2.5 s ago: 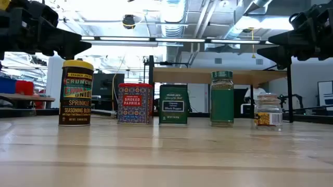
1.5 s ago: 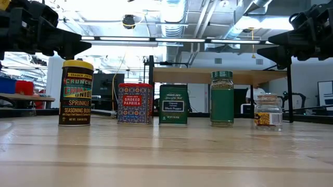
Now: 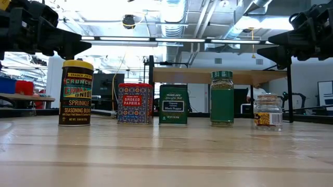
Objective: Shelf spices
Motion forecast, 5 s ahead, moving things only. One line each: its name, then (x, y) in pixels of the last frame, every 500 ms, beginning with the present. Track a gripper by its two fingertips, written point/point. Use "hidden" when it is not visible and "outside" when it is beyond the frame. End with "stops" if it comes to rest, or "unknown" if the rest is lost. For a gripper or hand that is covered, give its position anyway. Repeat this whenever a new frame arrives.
left gripper: (82, 36)/(92, 45) (91, 32)/(94, 49) (94, 42)/(92, 60) (94, 47)/(91, 64) (94, 47)/(90, 64) (94, 46)/(90, 64) (102, 36)/(100, 51) (110, 25)/(110, 38) (119, 15)/(120, 25) (104, 0)/(106, 7) (92, 6)/(116, 17)
right gripper: (268, 39)/(257, 51) (268, 39)/(257, 51) (268, 39)/(257, 51) (268, 39)/(257, 51) (270, 28)/(259, 38) (275, 0)/(264, 7) (259, 0)/(251, 5) (244, 0)/(237, 3) (229, 0)/(224, 2) (221, 0)/(215, 15) (224, 3)/(210, 15)

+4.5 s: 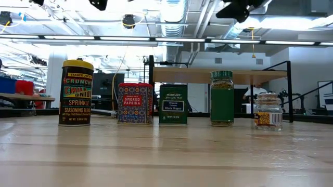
yellow-lidded chili onion seasoning can: (76, 93) (76, 93) (76, 93) (76, 93) (76, 93) (76, 93) (78, 93) (78, 92) (73, 92) (97, 37) (132, 5)
left gripper: (104, 0)/(106, 7) (92, 6)/(116, 17) (81, 38)/(97, 38) (80, 47)/(91, 49) (77, 56)/(91, 62) (75, 60)/(92, 67) (71, 68)/(93, 74) (72, 74)/(92, 81) (73, 75)/(93, 84) (92, 28)/(108, 31) (125, 3)/(138, 4)
right gripper: (221, 0)/(215, 15) (224, 3)/(210, 15) (226, 2)/(209, 15) (227, 2)/(212, 14) (237, 6)/(226, 15) (245, 9)/(235, 17) (247, 10)/(237, 18) (247, 10)/(237, 18) (247, 10)/(237, 18) (254, 12)/(246, 21) (264, 14)/(258, 25)

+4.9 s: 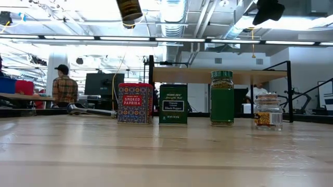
yellow-lidded chili onion seasoning can: (127, 1) (151, 23) (164, 31) (165, 31) (167, 41) (169, 42) (168, 42) (167, 46) stops
left gripper: (119, 0)/(133, 0) (148, 14)/(161, 18) (160, 21)/(174, 24) (161, 22)/(174, 24) (165, 33)/(176, 36) (170, 32)/(178, 36) (169, 32)/(176, 36) (169, 36)/(174, 40) (169, 37)/(174, 40) (167, 36)/(175, 41) (167, 39)/(176, 45)
right gripper: (260, 14)/(253, 24) (280, 15)/(280, 27) (288, 12)/(287, 24) (289, 12)/(289, 23) (290, 12)/(290, 24) (293, 15)/(294, 27) (292, 15)/(293, 28) (292, 15)/(293, 28) (292, 15)/(293, 28) (297, 11)/(296, 24) (300, 9)/(298, 22)

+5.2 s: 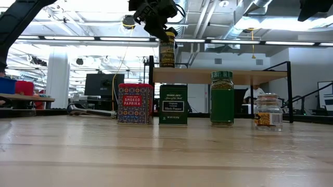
left gripper: (167, 42)/(177, 47) (167, 42)/(176, 48) (167, 37)/(175, 41) (169, 27)/(175, 29) (157, 10)/(162, 4) (150, 4)/(155, 0) outside outside outside (118, 57)/(132, 59) (124, 81)/(138, 83)
right gripper: (301, 9)/(299, 21) (301, 9)/(299, 21) (301, 9)/(299, 21) (301, 9)/(298, 21) (298, 8)/(293, 21) (286, 8)/(281, 20) (278, 7)/(272, 18) (266, 6)/(261, 16) (236, 12)/(232, 21) (213, 31)/(211, 40) (205, 42)/(204, 51)

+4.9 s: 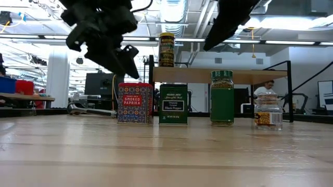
red patterned smoked paprika tin: (135, 103) (135, 103) (140, 68) (144, 32) (151, 14) (153, 9) (153, 6) (154, 4) (155, 1) (159, 2) (206, 0)
left gripper: (124, 76)/(138, 78) (125, 102)/(139, 101) (132, 65)/(143, 66) (139, 28)/(146, 32) (147, 9)/(152, 13) (149, 3)/(155, 8) (148, 0)/(154, 5) (147, 0)/(153, 3) (146, 0)/(152, 0) (140, 0)/(148, 0) outside
right gripper: (206, 42)/(204, 50) (205, 44)/(203, 53) (193, 31)/(192, 39) (180, 18)/(180, 26) (171, 9)/(169, 17) (163, 4)/(160, 12) (159, 1)/(156, 8) (158, 0)/(156, 5) (159, 0)/(156, 1) (163, 0)/(160, 0) (210, 0)/(207, 0)

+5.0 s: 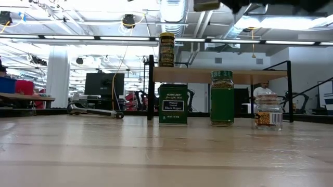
red patterned smoked paprika tin: (206, 0) (202, 37) (197, 50) (193, 54) (193, 56) (193, 57) (193, 57) (191, 56) (189, 56) stops
left gripper: outside (144, 0)/(147, 0) (150, 0)/(150, 0) (151, 0)/(152, 0) (152, 0)/(153, 0) (151, 5)/(151, 6) (146, 29)/(140, 34) (143, 37)/(138, 41) (144, 37)/(139, 41) (145, 36)/(140, 41) (141, 22)/(143, 29)
right gripper: (210, 0)/(207, 0) (203, 33)/(206, 36) (199, 47)/(202, 49) (195, 53)/(199, 55) (198, 55)/(202, 56) (206, 50)/(207, 57) (211, 55)/(213, 58) (201, 57)/(203, 59) (199, 57)/(201, 58) (199, 58)/(200, 60) (214, 52)/(216, 54)

